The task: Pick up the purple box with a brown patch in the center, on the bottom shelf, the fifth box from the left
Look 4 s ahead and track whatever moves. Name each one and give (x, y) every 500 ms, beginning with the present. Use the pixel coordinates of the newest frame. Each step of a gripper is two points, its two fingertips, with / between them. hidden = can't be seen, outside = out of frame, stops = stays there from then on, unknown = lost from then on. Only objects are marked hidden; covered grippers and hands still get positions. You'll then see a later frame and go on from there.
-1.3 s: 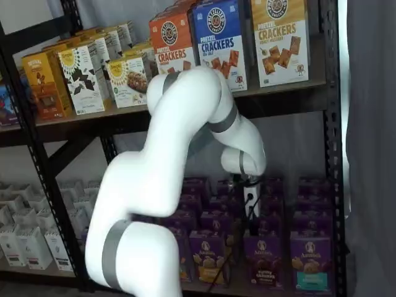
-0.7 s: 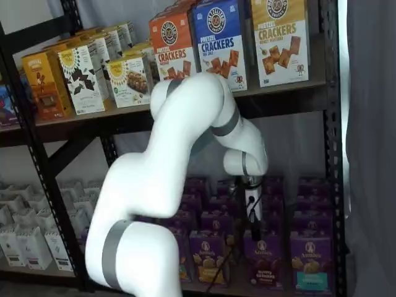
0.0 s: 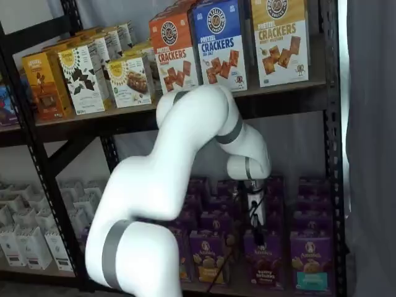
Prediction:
purple Annie's box with brown patch: (264, 259) (264, 259) (264, 259) (264, 259) (264, 259) (263, 259) (260, 259) (254, 261) (242, 269)
gripper: (259, 241)/(261, 224) (259, 246)/(262, 229) (259, 248)/(261, 234) (259, 246)/(261, 236) (259, 246)/(261, 238) (260, 245)/(261, 240) (257, 244)/(258, 239) (252, 245)/(253, 239) (239, 254)/(240, 248)

